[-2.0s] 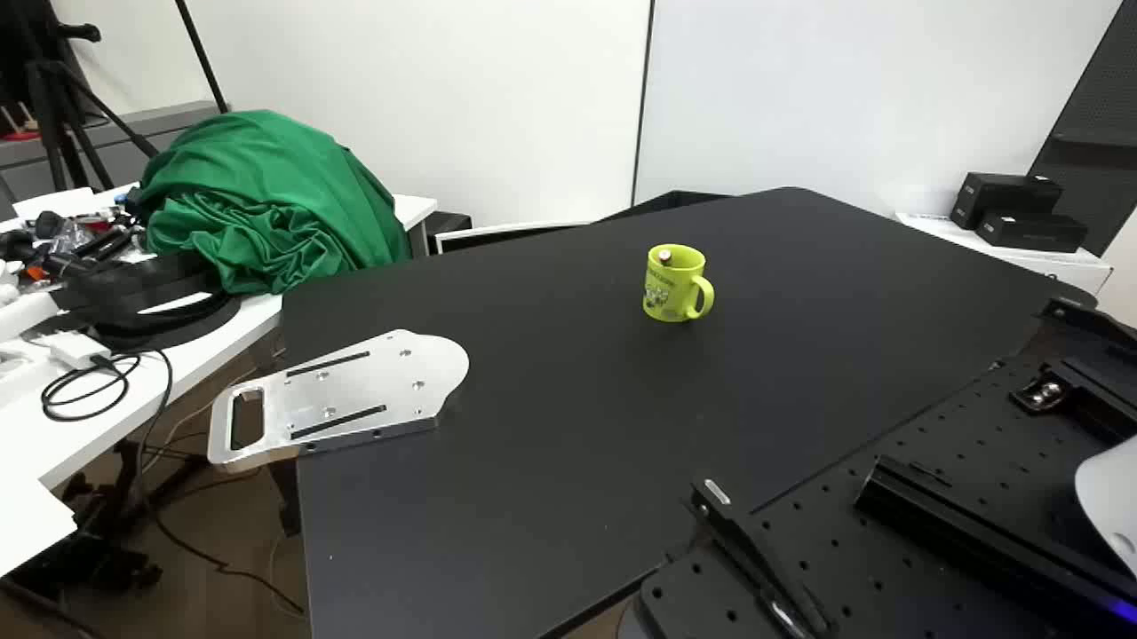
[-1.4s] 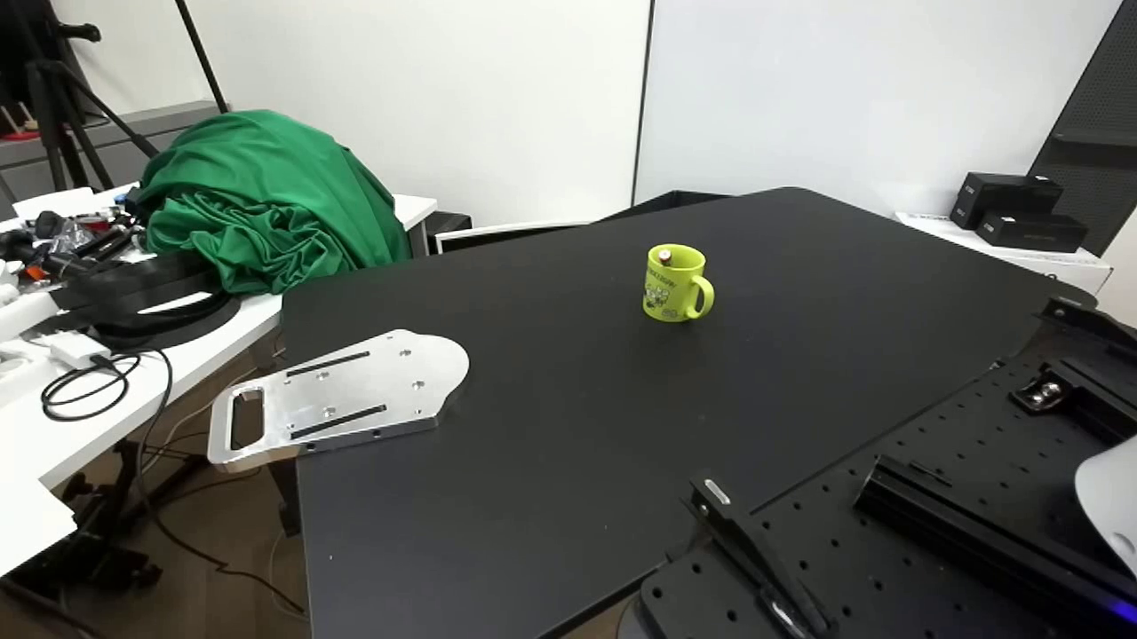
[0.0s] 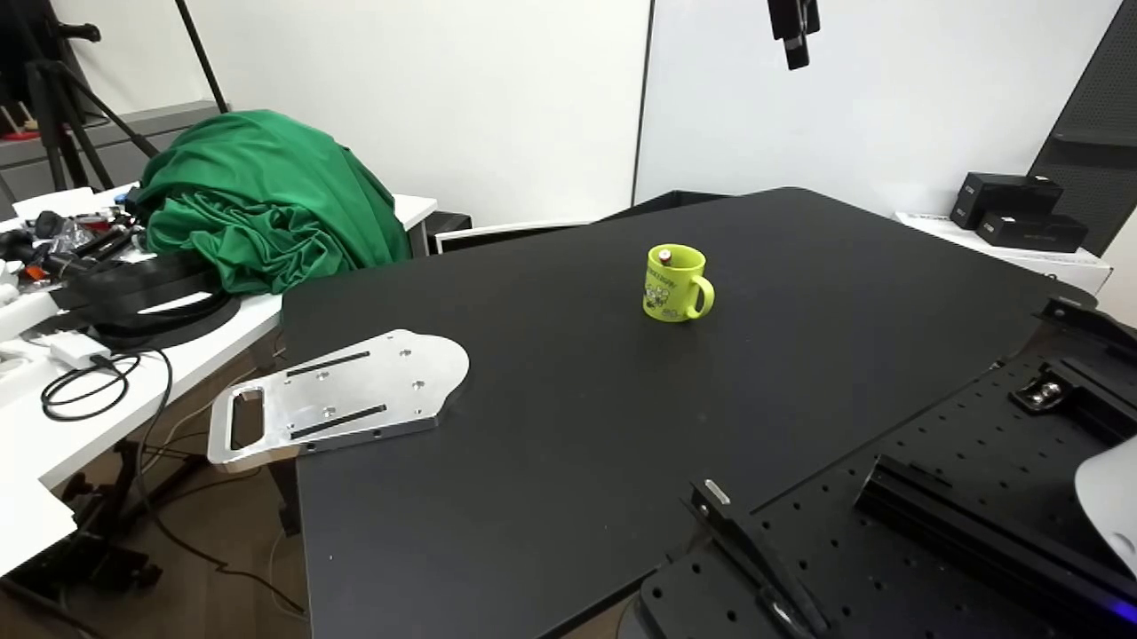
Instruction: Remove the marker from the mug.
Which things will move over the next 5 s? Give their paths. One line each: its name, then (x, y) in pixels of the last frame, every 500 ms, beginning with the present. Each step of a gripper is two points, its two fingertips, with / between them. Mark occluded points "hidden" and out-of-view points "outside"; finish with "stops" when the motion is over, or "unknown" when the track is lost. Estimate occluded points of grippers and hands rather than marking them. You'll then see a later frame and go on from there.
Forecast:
gripper: (808, 33)/(797, 65) (761, 88)/(760, 122) (723, 163)/(724, 200) (675, 204)/(677, 242) (661, 214)/(664, 254) (673, 236)/(676, 274) (674, 256)/(675, 275) (672, 263)/(672, 267) (668, 248)/(669, 274) (653, 229)/(651, 269) (651, 237)/(649, 263)

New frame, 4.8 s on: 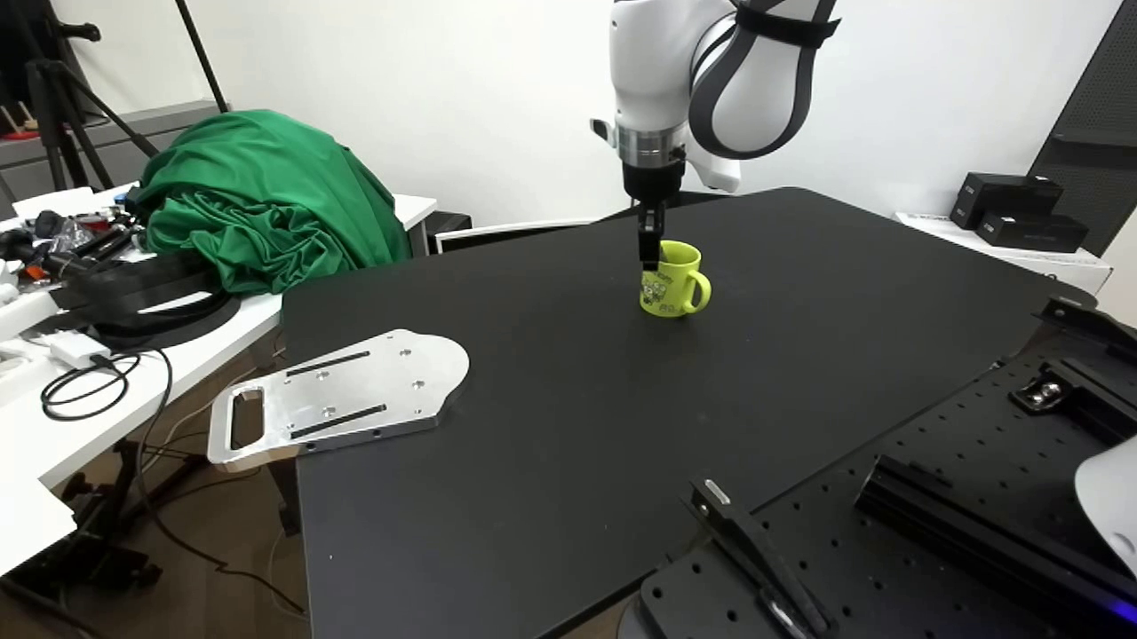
marker with red cap: (666, 275) (668, 273) (668, 261) (697, 210) (727, 160) (761, 142) (807, 190) (853, 238) (863, 270) (854, 295) (842, 299)
gripper: (651, 232)/(648, 266) (652, 244)/(651, 258) (655, 239)/(652, 248) (664, 188)/(659, 196) (689, 110)/(682, 118) (768, 103)/(760, 110) (838, 161)/(830, 166) (853, 209)/(844, 212) (849, 257)/(840, 260) (833, 279)/(825, 282) (802, 266)/(795, 270)

